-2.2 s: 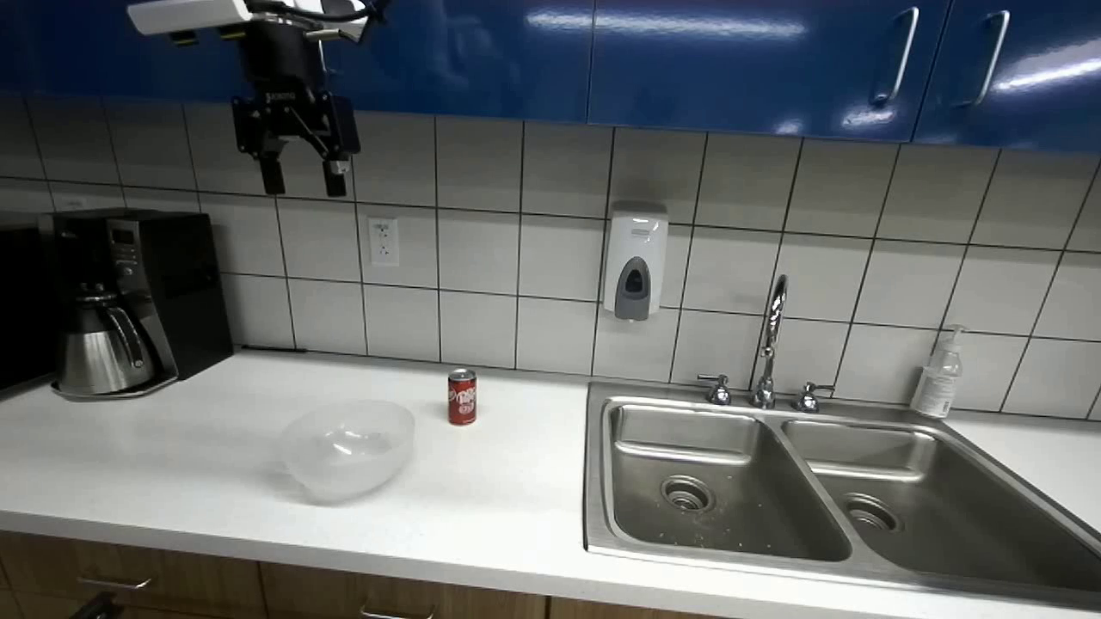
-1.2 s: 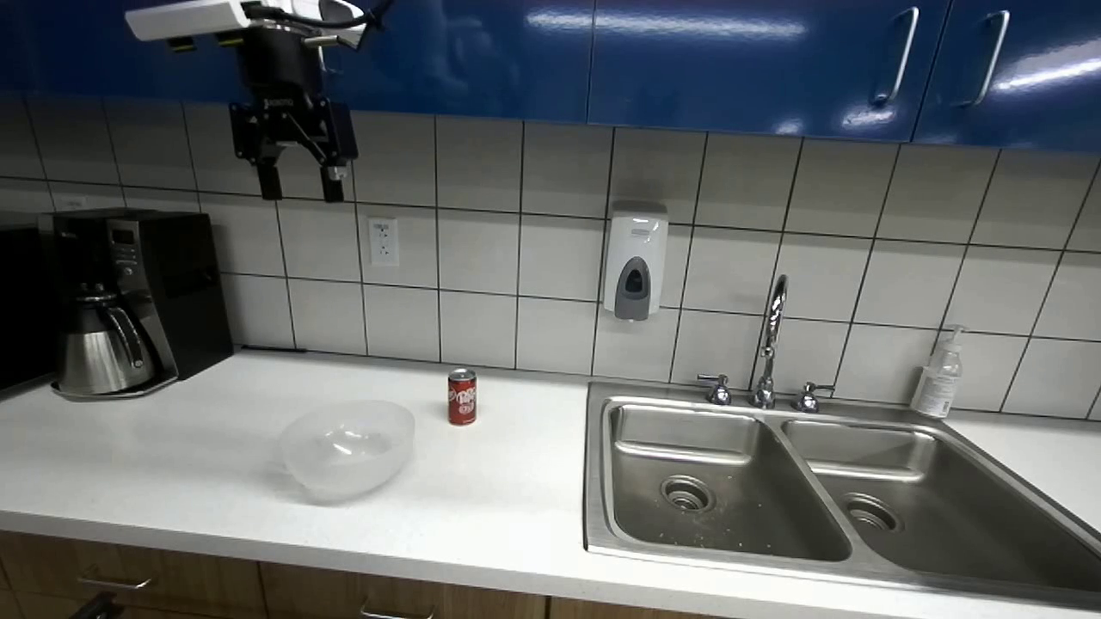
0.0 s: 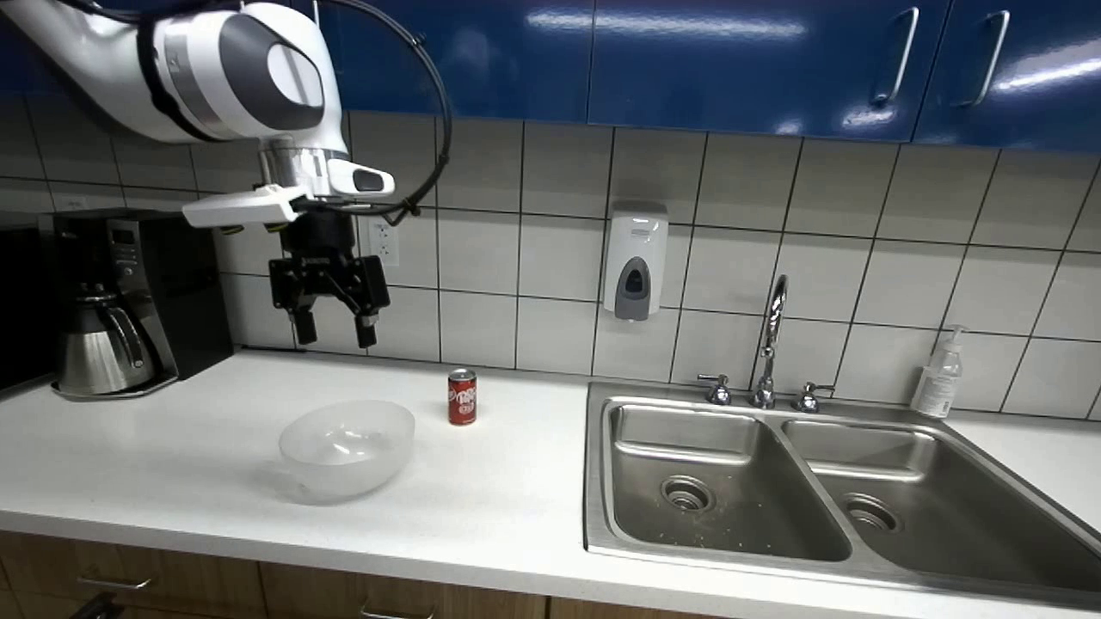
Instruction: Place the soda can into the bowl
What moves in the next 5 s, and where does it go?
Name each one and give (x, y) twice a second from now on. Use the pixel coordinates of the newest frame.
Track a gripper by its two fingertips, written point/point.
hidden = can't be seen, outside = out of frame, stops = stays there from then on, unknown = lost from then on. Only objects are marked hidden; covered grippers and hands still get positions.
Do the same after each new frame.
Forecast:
gripper: (368, 344)/(310, 343) (419, 385)/(366, 379) (456, 398)/(407, 392) (484, 398)/(441, 391) (494, 387)/(454, 379) (491, 372)/(453, 364) (489, 378)/(452, 370) (484, 379)/(447, 371) (481, 387)/(445, 379) stops

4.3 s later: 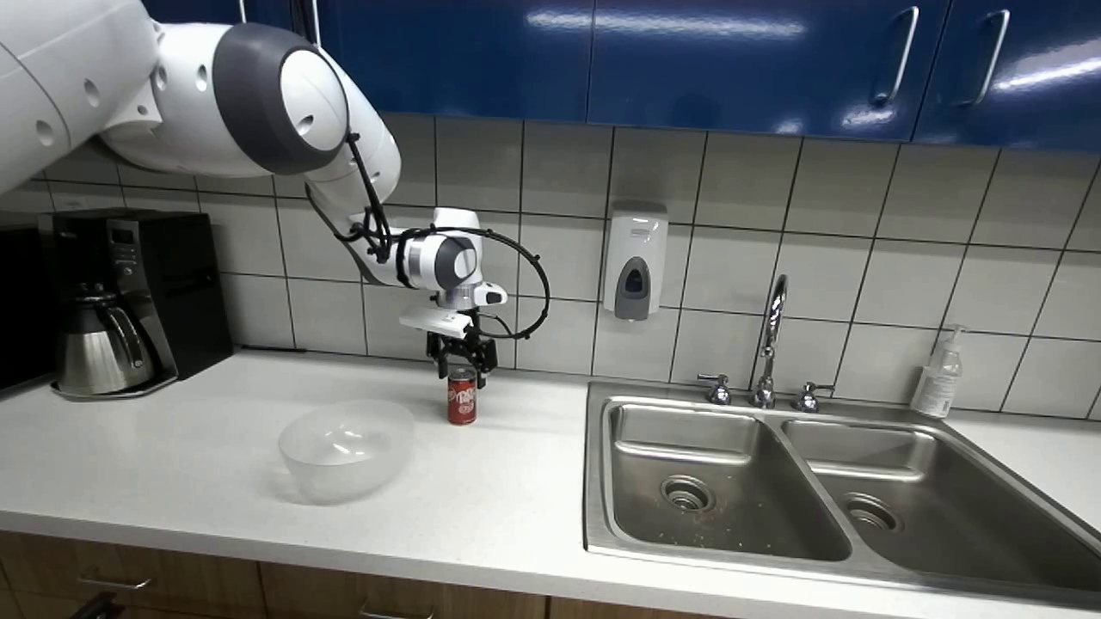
red soda can: (461, 397) (461, 397) (462, 396) (463, 395) (465, 393) (468, 391) (466, 388) (441, 386) (416, 384) (390, 385) (360, 402)
gripper: (481, 387)/(444, 379) (480, 388)/(444, 380) (475, 389)/(449, 383) (475, 388)/(451, 383) (482, 394)/(458, 389) (490, 385)/(464, 380) (483, 378)/(456, 372) (470, 372)/(440, 367) (439, 366)/(408, 361) (407, 370)/(374, 365) (373, 386)/(339, 382)

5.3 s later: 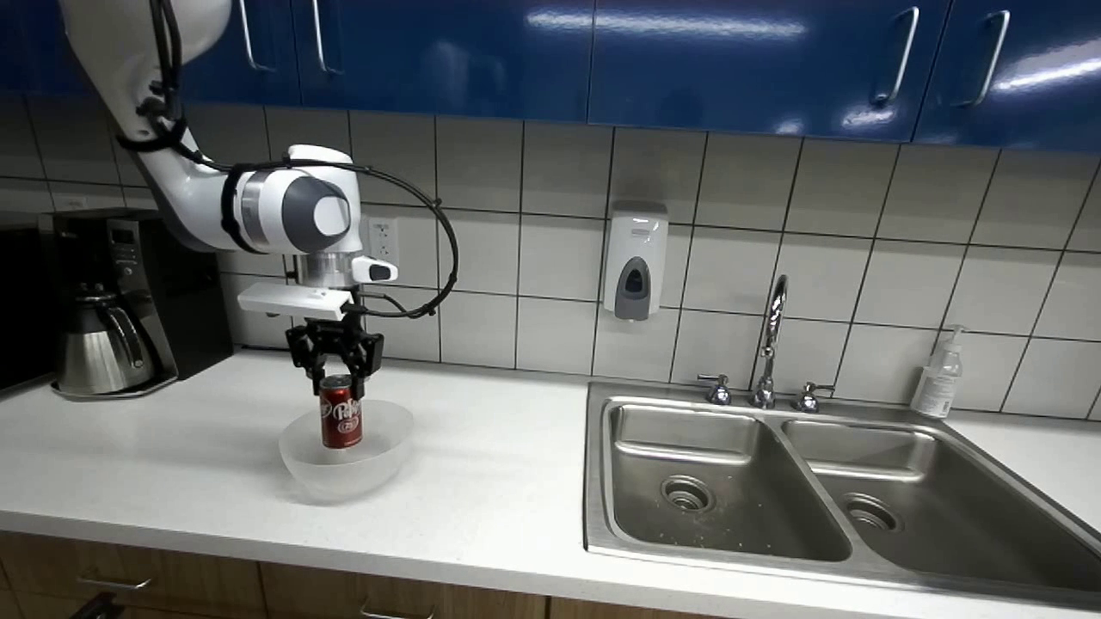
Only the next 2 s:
red soda can: (341, 413) (341, 437) (343, 454) stops
gripper: (358, 397)/(323, 394) (357, 422)/(320, 421) (363, 429)/(319, 428) (372, 415)/(317, 413) (369, 380)/(312, 377)

